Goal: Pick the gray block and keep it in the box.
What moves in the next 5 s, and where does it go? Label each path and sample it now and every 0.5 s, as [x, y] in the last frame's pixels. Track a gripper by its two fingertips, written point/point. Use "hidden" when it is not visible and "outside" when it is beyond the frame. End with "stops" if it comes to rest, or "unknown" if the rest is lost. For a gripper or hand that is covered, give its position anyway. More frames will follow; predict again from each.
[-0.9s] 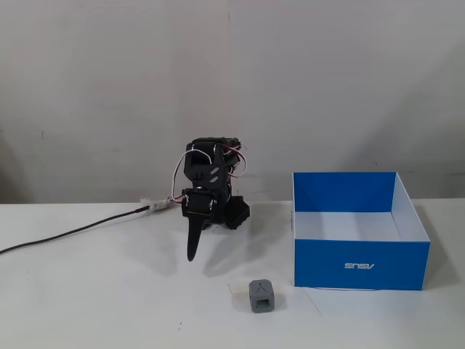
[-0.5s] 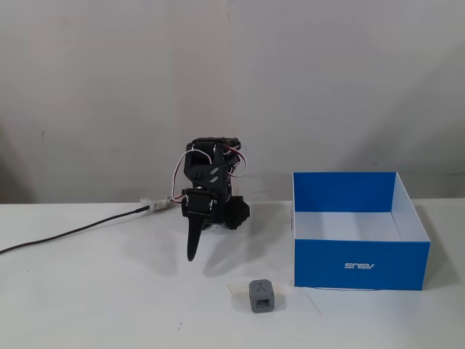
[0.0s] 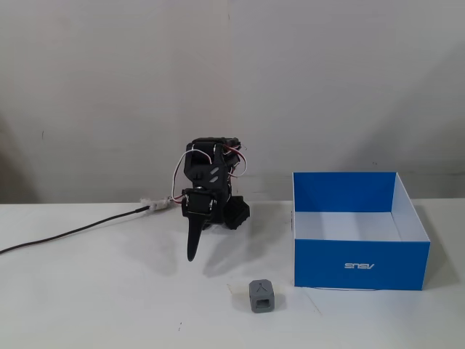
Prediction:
gray block: [262, 296] [262, 296] [262, 296] [262, 296] [261, 295] [259, 291] [264, 254] [290, 198] [315, 191] hidden hidden
gripper: [197, 262]/[197, 262] [206, 256]/[206, 256] [215, 217]/[215, 217] [245, 209]/[245, 208] [267, 256]/[272, 274] [261, 295]/[262, 313] [255, 266]/[255, 276] [297, 203]/[304, 206] [319, 202]/[347, 203] [255, 224]/[255, 224] [199, 244]/[199, 244]

